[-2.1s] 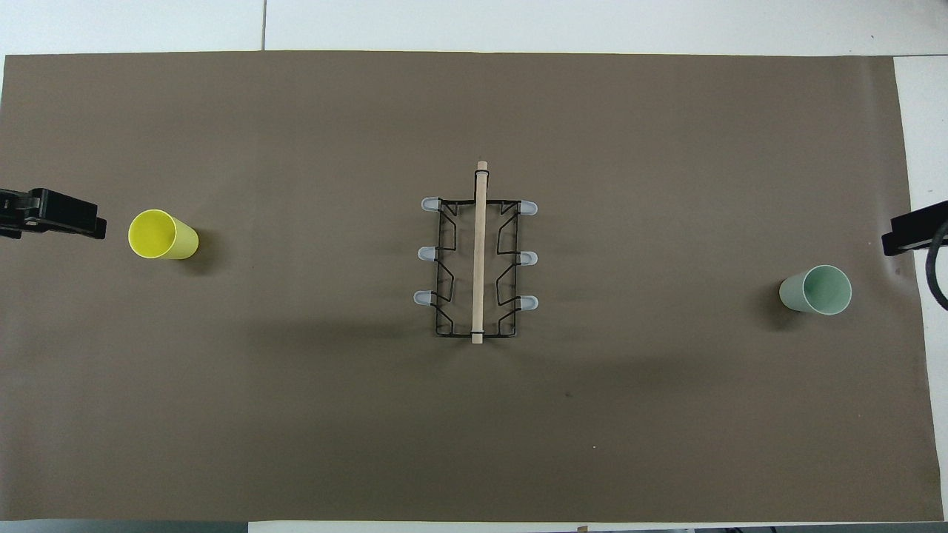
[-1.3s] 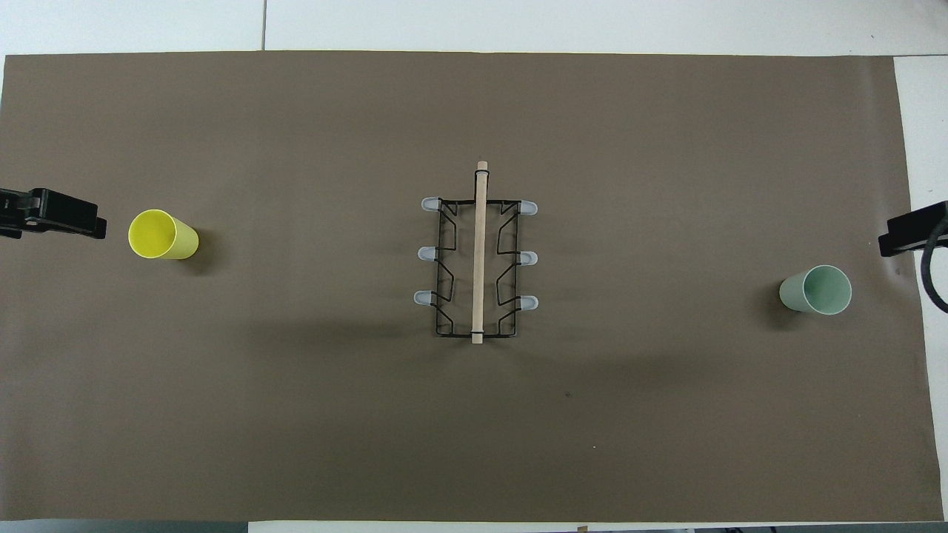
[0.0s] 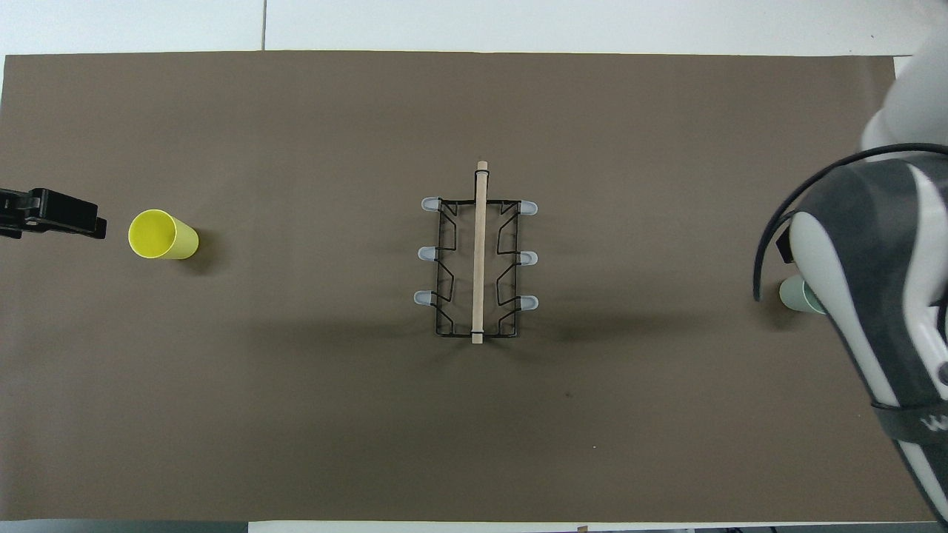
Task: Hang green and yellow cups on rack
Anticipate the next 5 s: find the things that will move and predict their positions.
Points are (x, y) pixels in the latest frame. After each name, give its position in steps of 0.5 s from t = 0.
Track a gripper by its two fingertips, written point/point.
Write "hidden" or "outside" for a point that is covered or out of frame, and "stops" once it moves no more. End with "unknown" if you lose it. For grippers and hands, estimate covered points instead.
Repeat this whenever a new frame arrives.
yellow cup: (161, 235) (161, 235) (161, 235) (161, 235) (161, 235) (161, 235) (161, 235) (164, 234) (170, 231) (201, 215) (170, 196)
green cup: (816, 290) hidden (816, 290) (816, 290) (816, 290) (816, 290) (816, 290) (818, 290) (823, 289) (828, 268) hidden
robot's left gripper: (95, 228)/(16, 228) (97, 229)/(18, 230) (88, 227)/(18, 251) (101, 198)/(56, 245) (105, 179)/(88, 235) (108, 183)/(99, 236) (131, 207)/(126, 258) (150, 209)/(155, 258) (177, 207)/(182, 255) (202, 206)/(204, 238) (171, 183)/(172, 215)
robot's right gripper: (883, 239)/(803, 260) (796, 230)/(762, 288) (745, 240)/(750, 297) (739, 254)/(758, 306) (764, 262)/(780, 313) (781, 256)/(796, 308) (794, 263)/(807, 314) (806, 265)/(818, 317) (814, 268)/(822, 305) (822, 243)/(816, 283) (840, 242)/(815, 282)

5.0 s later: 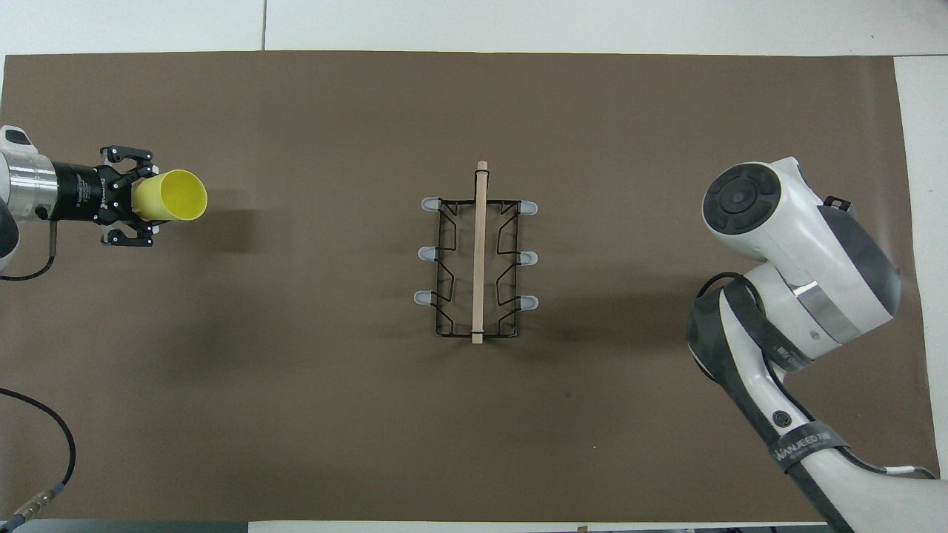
yellow cup: (169, 195) (221, 207) (329, 231) hidden (409, 282) (416, 289) (430, 301) stops
green cup: hidden hidden (716, 284) (646, 271) (595, 260) (566, 271) (544, 290) (534, 300) (524, 312) (521, 317) (512, 298)
robot's left gripper: (172, 184)/(172, 216) (223, 182)/(210, 216) (321, 202)/(301, 234) (377, 242)/(351, 271) (396, 261)/(371, 288) (413, 262)/(377, 302) (388, 253)/(332, 292) (272, 223)/(204, 239) (170, 209)/(101, 218) (92, 211)/(11, 219) (87, 226)/(5, 231)
robot's right gripper: (840, 242)/(815, 282) (804, 241)/(770, 274) (729, 270)/(697, 298) (648, 252)/(623, 282) (597, 230)/(579, 262) (554, 249)/(540, 287) (542, 271)/(525, 310) (527, 269)/(512, 305) (524, 292)/(510, 329) (522, 297)/(508, 333) (537, 284)/(522, 336)

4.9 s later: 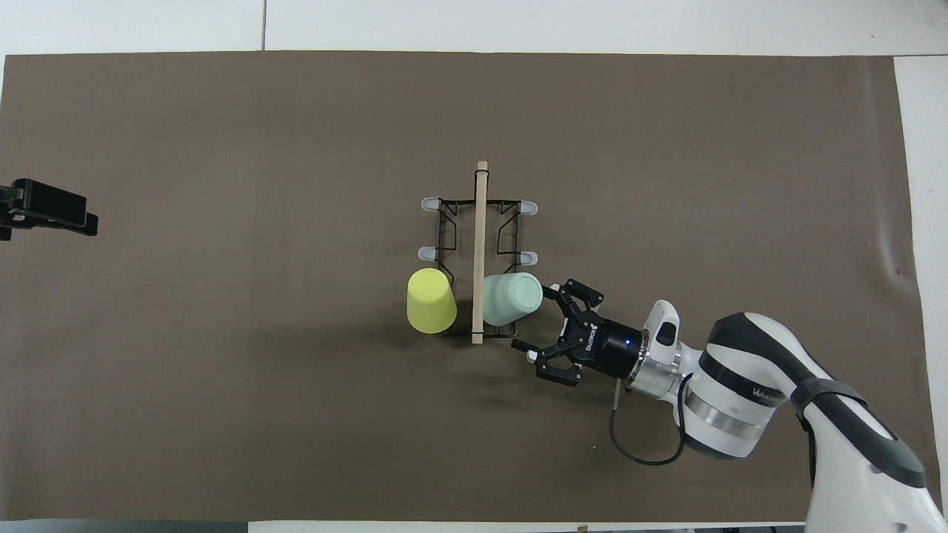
robot's right gripper: (530, 290)/(513, 340) (647, 258)/(644, 312) (743, 227)/(748, 282) (827, 198)/(803, 247) (892, 242)/(822, 272) (907, 252)/(828, 267) (938, 250)/(858, 257) outside/(867, 254) outside/(869, 241) outside/(870, 226) outside/(870, 231)

